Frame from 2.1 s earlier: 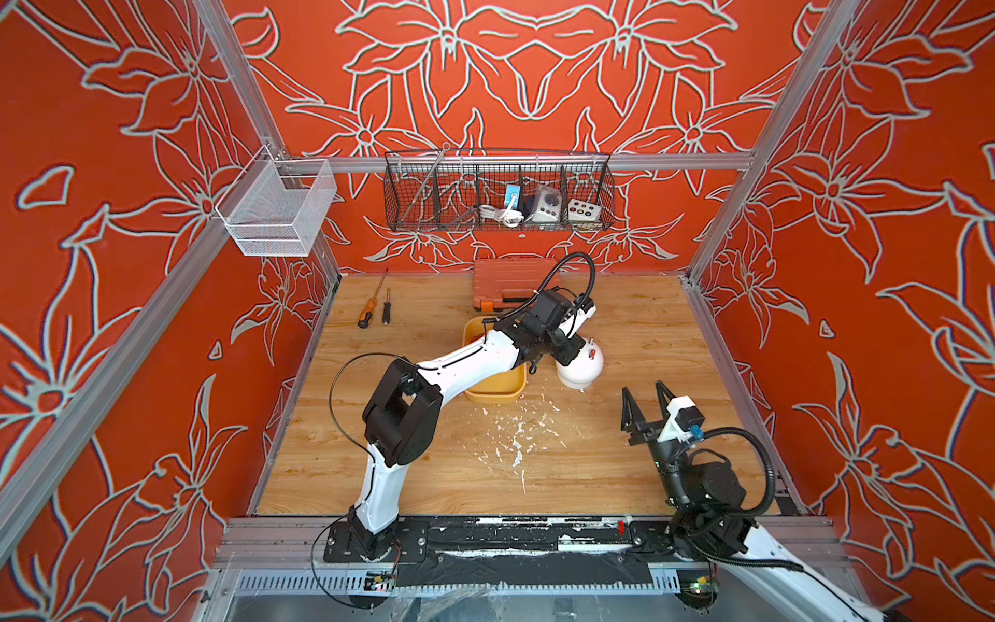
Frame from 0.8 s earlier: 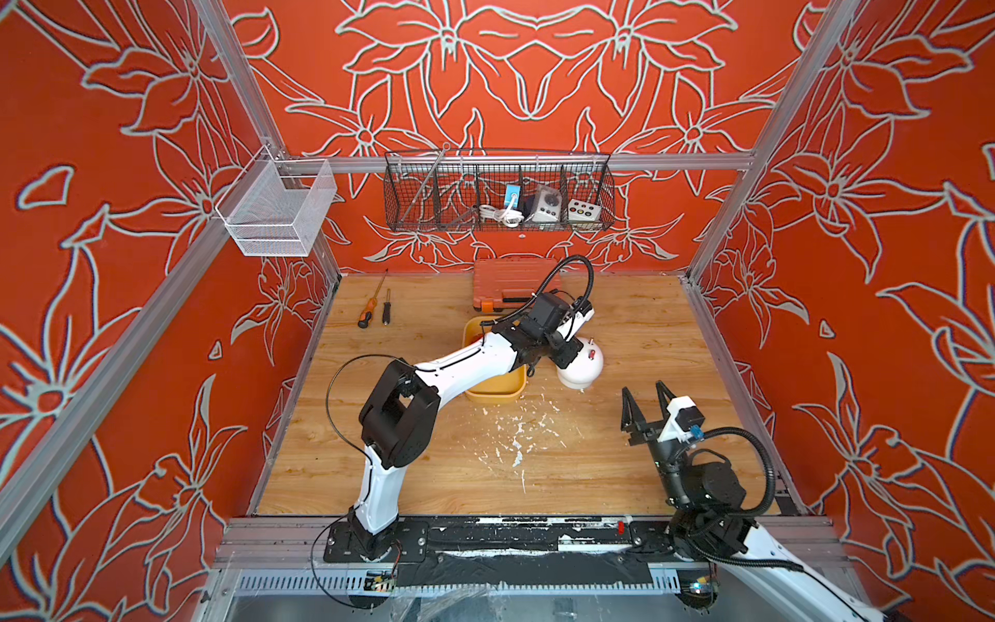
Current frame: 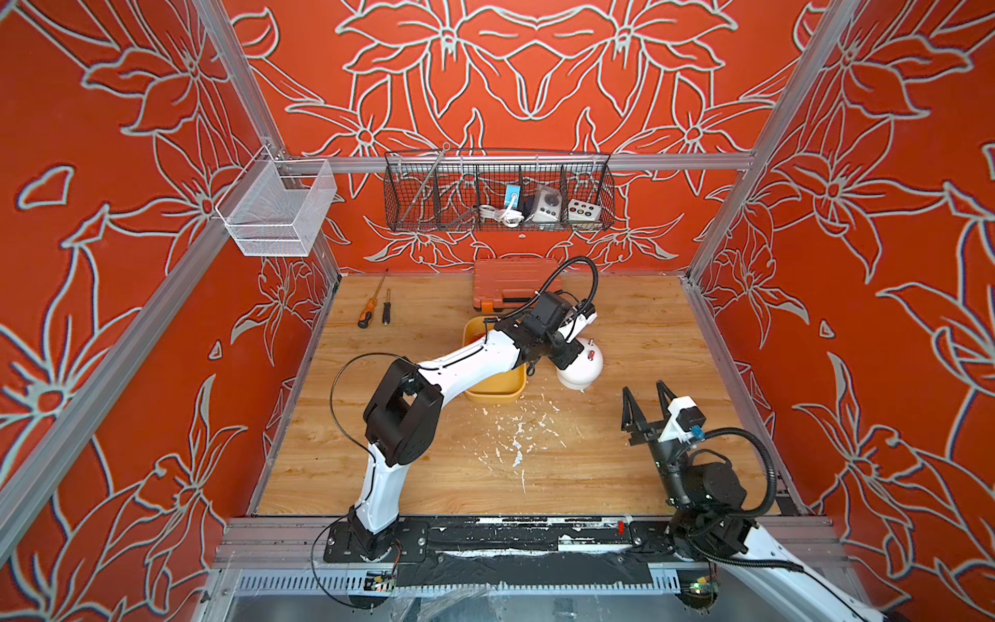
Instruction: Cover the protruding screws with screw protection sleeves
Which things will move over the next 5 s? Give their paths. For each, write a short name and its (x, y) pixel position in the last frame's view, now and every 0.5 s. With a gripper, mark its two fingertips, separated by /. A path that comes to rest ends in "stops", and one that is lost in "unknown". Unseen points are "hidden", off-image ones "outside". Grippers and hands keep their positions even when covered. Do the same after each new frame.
left gripper: (574, 359)/(578, 355) (569, 364)/(574, 359) (565, 368)/(570, 364) (563, 375)/(568, 370) (560, 363)/(566, 357) (565, 359)/(570, 353) (566, 360)/(571, 354) (565, 366)/(569, 360) (566, 369)/(572, 363) (546, 366)/(552, 359) (560, 372)/(566, 365)
right gripper: (625, 387)/(659, 381) (625, 387)/(659, 381) (625, 387)/(659, 381) (625, 387)/(659, 381) (625, 387)/(659, 381) (625, 387)/(659, 381) (625, 387)/(659, 381) (625, 387)/(660, 381) (608, 377)/(642, 369) (592, 382)/(606, 378) (591, 387)/(599, 383)

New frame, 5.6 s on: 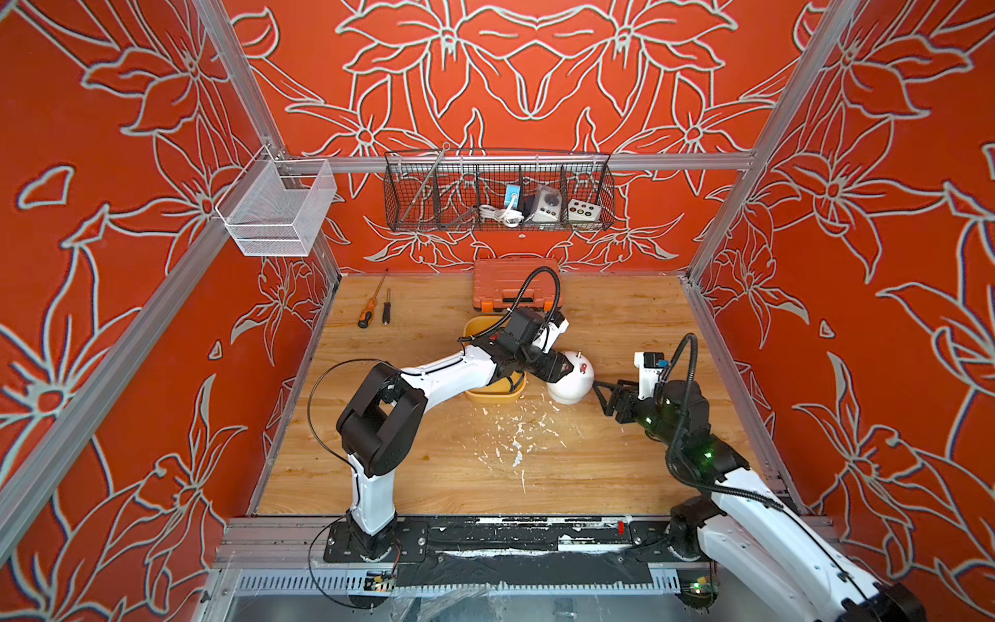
left gripper: (567, 373)/(574, 367) (543, 363)/(549, 356) (520, 354)/(524, 345) (508, 349)/(513, 341) (504, 348)/(510, 342) (501, 347)/(508, 342) (501, 349)/(508, 343) (501, 350)/(508, 345) (500, 353)/(508, 347) (498, 357)/(506, 351) (497, 368)/(505, 361)
right gripper: (592, 384)/(600, 381) (594, 380)/(607, 374) (595, 376)/(613, 368) (592, 374)/(613, 364) stops

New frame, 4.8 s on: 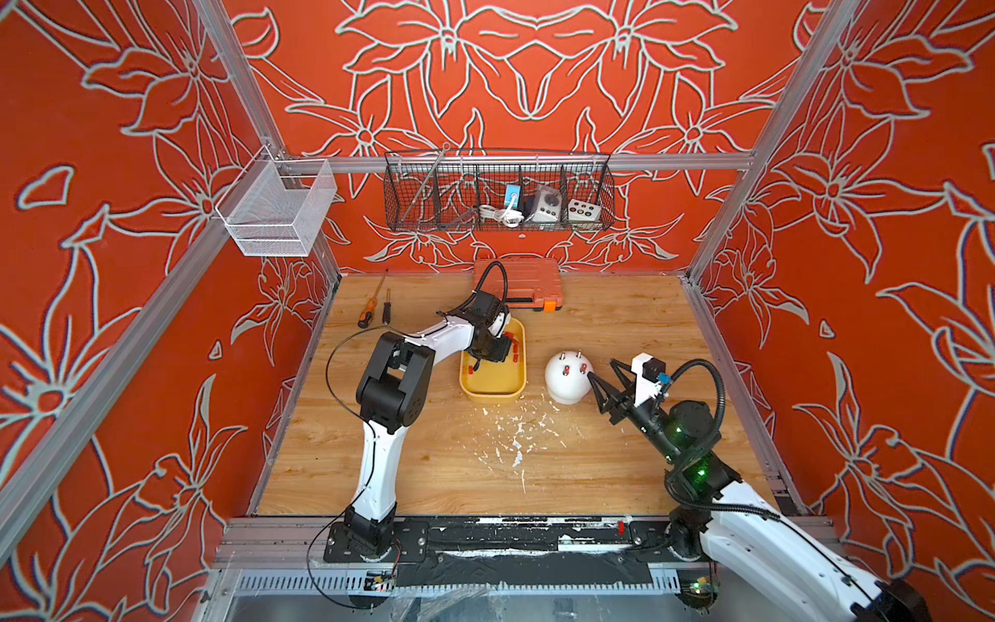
left gripper: (497, 359)/(505, 353) (496, 381)/(505, 373) (499, 381)/(508, 373) (502, 351)/(510, 345) (501, 350)/(509, 344) (500, 349)/(508, 343) (499, 349)/(507, 343) (498, 352)/(506, 345) (498, 348)/(505, 342) stops
right gripper: (589, 373)/(611, 361) (578, 381)/(597, 365) (560, 390)/(572, 376) (564, 392)/(578, 376) (569, 390)/(584, 375) (573, 388)/(589, 373) (576, 387)/(593, 372) stops

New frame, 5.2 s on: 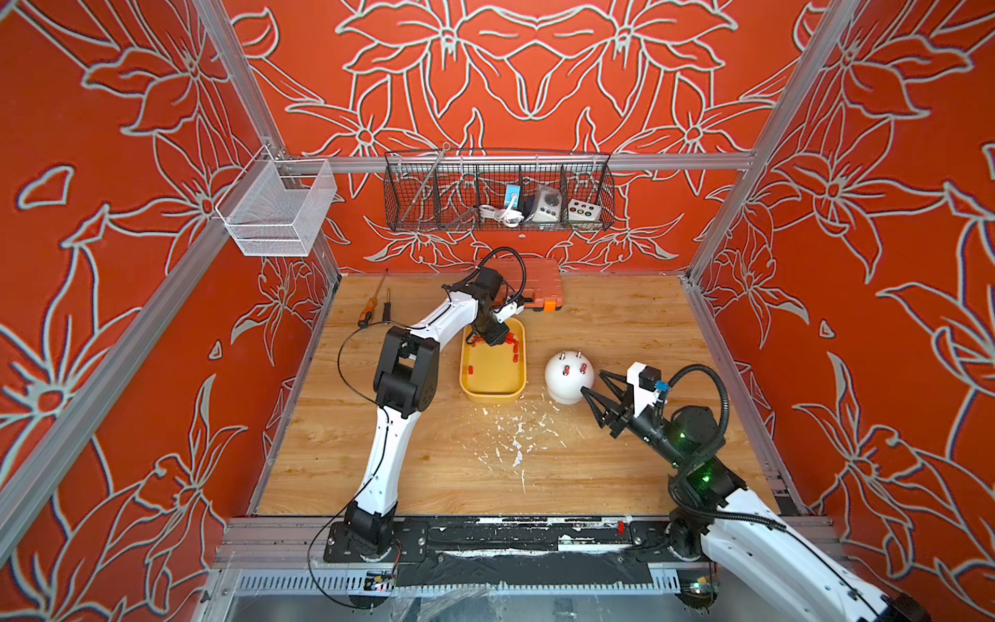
left gripper: (497, 344)/(504, 339) (496, 347)/(502, 342) (495, 351)/(501, 346) (494, 355)/(500, 350) (494, 365)/(500, 360) (497, 403)/(504, 398) (517, 455)/(522, 449) (523, 462)/(528, 456) (520, 453)/(521, 440) (500, 436)/(488, 415) (470, 423)/(440, 403)
right gripper: (581, 387)/(600, 372) (581, 387)/(600, 372) (583, 388)/(602, 372) (584, 388)/(603, 372) (584, 389)/(604, 372) (583, 390)/(603, 373) (595, 408)/(614, 390) (596, 413)/(616, 395) (591, 414)/(610, 397) (569, 422)/(583, 408) (532, 440)/(539, 434)

